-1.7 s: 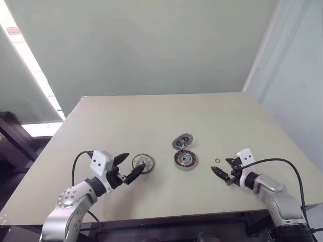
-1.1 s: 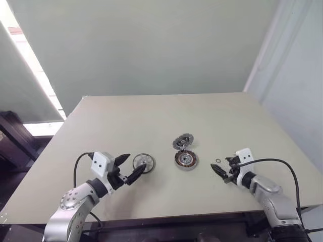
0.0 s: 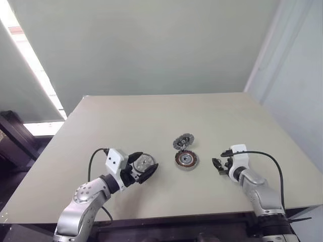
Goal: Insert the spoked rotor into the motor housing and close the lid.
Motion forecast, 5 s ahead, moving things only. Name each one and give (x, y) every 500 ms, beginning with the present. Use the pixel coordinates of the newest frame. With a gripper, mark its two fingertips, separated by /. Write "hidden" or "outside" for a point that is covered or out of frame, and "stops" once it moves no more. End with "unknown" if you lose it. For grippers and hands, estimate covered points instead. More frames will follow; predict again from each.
small metal washer: (218, 161) (218, 161) (218, 161) (218, 161) (217, 160) (209, 157) (197, 154) hidden hidden hidden hidden
left gripper: (143, 153)/(158, 164) (145, 154)/(160, 165) (146, 154)/(161, 166) (145, 155)/(160, 167) (145, 155)/(160, 167) (144, 155)/(159, 167) (142, 155)/(157, 166) (141, 157)/(157, 169) (142, 159)/(157, 170) (144, 161)/(159, 173) (145, 162)/(160, 174)
right gripper: (212, 158)/(228, 157) (211, 159)/(227, 158) (211, 160)/(225, 160) (213, 160)/(222, 160) (215, 160)/(219, 160) (207, 157)/(211, 156) (192, 154)/(195, 153) (183, 158)/(186, 156) stops

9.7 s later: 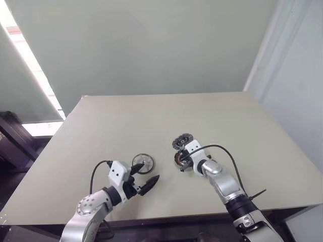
motor housing with copper coils: (185, 160) (185, 160) (185, 160) (185, 160) (185, 160) (185, 160) (185, 160) (184, 162) (183, 165) (182, 170) (177, 181)
grey notched motor lid: (183, 141) (183, 141) (183, 141) (183, 141) (183, 141) (183, 141) (183, 141) (183, 143) (184, 146) (185, 150) (182, 160)
left gripper: (144, 164)/(159, 175) (144, 164)/(159, 175) (143, 164)/(158, 175) (142, 163)/(157, 174) (141, 163)/(156, 174) (140, 163)/(155, 175) (140, 164)/(156, 175) (140, 164)/(156, 175) (141, 163)/(156, 174) (141, 163)/(156, 174) (140, 173)/(155, 185)
right gripper: (182, 158)/(185, 153) (185, 157)/(189, 152) (188, 156)/(193, 151) (189, 153)/(197, 149) (187, 164)/(193, 150) (186, 175)/(189, 152) (186, 176)/(191, 156) (184, 176)/(191, 157) (182, 176)/(189, 158) (180, 179)/(187, 161) (173, 191)/(183, 172)

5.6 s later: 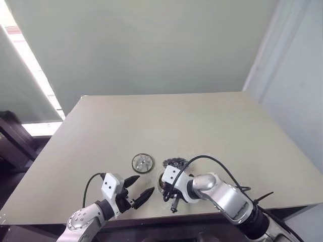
silver spoked rotor: (143, 163) (143, 163) (143, 163) (143, 163) (144, 163) (145, 168) (145, 182) (153, 188) (167, 181) (169, 181) (170, 183)
grey notched motor lid: (176, 164) (171, 166) (169, 165) (169, 165) (169, 165) stops
left gripper: (140, 176)/(154, 187) (139, 176)/(154, 187) (130, 175)/(145, 181) (126, 169)/(137, 168) (138, 161)/(141, 162) (139, 166)/(141, 167) (136, 180)/(138, 181) (144, 185)/(146, 187) (159, 178)/(161, 180) stops
right gripper: (167, 194)/(178, 175) (164, 189)/(172, 177) (167, 184)/(172, 175) (175, 183)/(177, 172) (174, 182)/(177, 172) (178, 181)/(180, 172) (182, 180)/(183, 175) (186, 179)/(186, 177) (190, 179)/(191, 177) stops

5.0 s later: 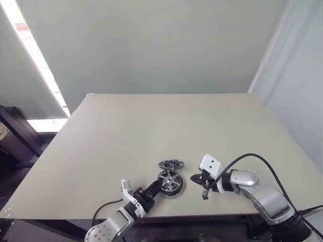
grey notched motor lid: (172, 165) (170, 165) (166, 166) (179, 167) (177, 168) stops
left gripper: (161, 178)/(163, 180) (163, 178)/(165, 180) (166, 172)/(167, 173) (157, 167)/(159, 169) (136, 171)/(138, 172) (134, 170)/(136, 171) (132, 169)/(134, 170) (131, 168)/(133, 169) (131, 168)/(134, 169) (133, 171)/(142, 177) (135, 175)/(150, 186)
right gripper: (190, 178)/(191, 177) (189, 177)/(190, 176) (188, 176)/(188, 174) (186, 175)/(187, 173) (180, 184)/(181, 182) (174, 185)/(175, 183) (167, 186)/(168, 184) (165, 187)/(166, 185) (165, 179)/(166, 177) (172, 186)/(174, 181) (178, 199)/(180, 186)

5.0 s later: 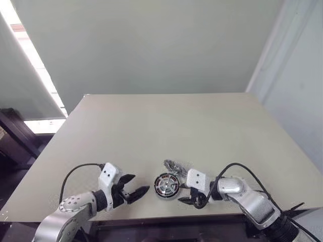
silver spoked rotor: (167, 185) (168, 185) (168, 185) (165, 185) (169, 177) hidden hidden (172, 175) (171, 173) stops
motor housing with copper coils: (167, 186) (168, 186) (168, 186) (165, 186) (169, 178) (171, 177) (171, 177) (172, 176) (171, 174) stops
grey notched motor lid: (176, 168) (177, 168) (177, 168) (172, 167) (180, 162) (182, 161) (182, 161) (184, 159) (184, 160) (183, 160) (181, 159)
left gripper: (135, 175)/(150, 186) (136, 179)/(149, 191) (139, 181)/(152, 194) (137, 181)/(151, 194) (137, 180)/(151, 191) (136, 178)/(150, 191) (137, 178)/(151, 191) (140, 179)/(153, 191) (141, 179)/(147, 185) (141, 178)/(142, 179) (140, 177)/(141, 179)
right gripper: (178, 199)/(180, 186) (175, 217)/(178, 186) (170, 212)/(175, 181) (167, 199)/(174, 175) (166, 188)/(176, 168) (164, 186)/(178, 169) (163, 187)/(178, 168) (164, 185)/(179, 167) (171, 190)/(181, 166) (174, 193)/(182, 166) (174, 193)/(182, 166)

